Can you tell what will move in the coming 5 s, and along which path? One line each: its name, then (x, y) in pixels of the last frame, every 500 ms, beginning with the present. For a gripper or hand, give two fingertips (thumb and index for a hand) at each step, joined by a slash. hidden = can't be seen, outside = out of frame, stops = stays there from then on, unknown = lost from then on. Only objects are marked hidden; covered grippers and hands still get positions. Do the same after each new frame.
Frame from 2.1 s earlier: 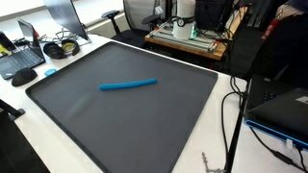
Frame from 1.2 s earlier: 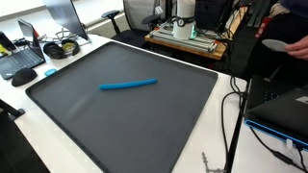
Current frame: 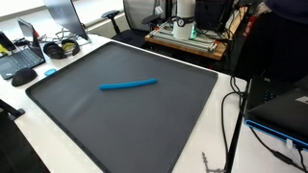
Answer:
knife with white blade: hidden hidden hidden hidden hidden (169, 7) (166, 30) (161, 45) (154, 53) (149, 60) (144, 69)
gripper: outside outside outside outside outside outside (163, 32)/(164, 32) (155, 53)/(156, 53) (153, 55)/(153, 55) (148, 61)/(149, 61) (144, 70)/(144, 70)

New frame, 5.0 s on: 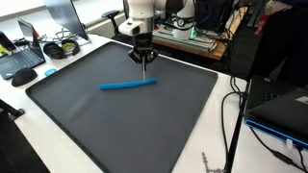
knife with white blade: (144, 69) (144, 76) (144, 79) (145, 80) (150, 82) (142, 76) (133, 68) (129, 68) (129, 73) (129, 77) (130, 80)
gripper: (144, 70)/(144, 70) (144, 77)/(145, 77) (144, 81)/(144, 81) (144, 81)/(145, 81) (149, 84)/(150, 84) (145, 74)/(145, 74) (131, 66)/(132, 66) (130, 68)/(130, 68) (129, 74)/(130, 74) (131, 79)/(131, 79) (131, 82)/(131, 82)

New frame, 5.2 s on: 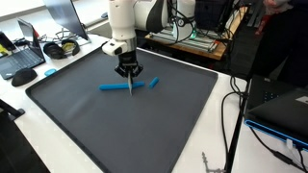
knife with white blade: (130, 82) (134, 86) (134, 86) (127, 78) (121, 74) (119, 76) (118, 79) (117, 82) (117, 84) (119, 87) (118, 89)
white VR controller: (280, 1) hidden hidden hidden hidden (264, 0) (269, 2) (269, 4) (274, 4) hidden hidden
human hand: (272, 1)/(275, 6) outside outside outside (264, 1)/(263, 6) (261, 1)/(261, 8) (267, 1)/(261, 11) (267, 2)/(259, 13) (269, 2)/(265, 12) (274, 1)/(271, 9) (278, 1)/(274, 7)
gripper: (131, 83)/(131, 83) (132, 86)/(133, 86) (136, 90)/(136, 90) (128, 79)/(129, 79) (121, 74)/(122, 74) (121, 76)/(121, 76) (119, 80)/(119, 80) (119, 83)/(120, 83) (119, 84)/(120, 84) (120, 88)/(120, 88) (121, 92)/(122, 92)

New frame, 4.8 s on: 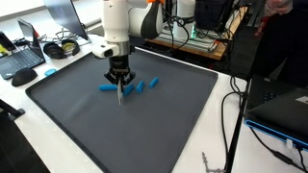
knife with white blade: (120, 90) (115, 87) (106, 79) (104, 77) (106, 79) (107, 81) (107, 83) (107, 84) (106, 81) (104, 77) (102, 72)
white VR controller: hidden hidden hidden (257, 1) (260, 4) (259, 6) (258, 10) (263, 9) hidden hidden hidden
human hand: (278, 1)/(274, 7) outside (253, 1)/(251, 6) (253, 1)/(251, 10) (258, 1)/(251, 13) (259, 3)/(250, 16) (259, 8)/(250, 21) (263, 7)/(253, 21) outside outside outside
gripper: (121, 91)/(122, 91) (117, 89)/(118, 89) (108, 79)/(109, 80) (106, 78)/(107, 78) (109, 80)/(110, 80) (110, 81)/(111, 81) (110, 84)/(111, 84) (110, 84)/(111, 84) (109, 88)/(109, 88) (105, 90)/(106, 90) (104, 75)/(105, 75)

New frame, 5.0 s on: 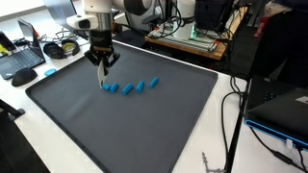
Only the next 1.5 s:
knife with white blade: (102, 72) (120, 50) (130, 22) (129, 5)
gripper: (104, 75)/(105, 75) (122, 55)/(122, 55) (132, 31)/(133, 31) (132, 7)/(133, 7)

